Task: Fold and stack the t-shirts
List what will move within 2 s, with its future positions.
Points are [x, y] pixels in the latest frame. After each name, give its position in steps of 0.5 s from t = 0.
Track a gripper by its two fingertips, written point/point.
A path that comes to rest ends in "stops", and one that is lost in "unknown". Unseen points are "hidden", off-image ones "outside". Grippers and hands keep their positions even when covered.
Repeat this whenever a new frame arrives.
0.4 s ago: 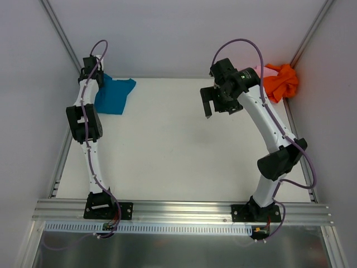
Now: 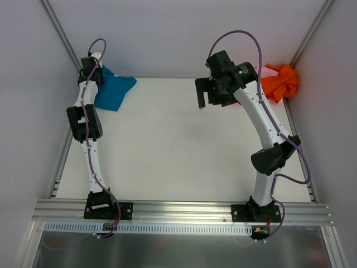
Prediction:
robot's left gripper: [97, 80]/[98, 80] [91, 80]/[93, 80] [82, 80]/[99, 78] [107, 78]/[121, 72] [119, 70]/[137, 69]
robot's right gripper: [201, 108]/[222, 105] [199, 113]/[220, 111] [199, 120]/[220, 118] [200, 117]/[221, 115] [211, 108]/[232, 108]

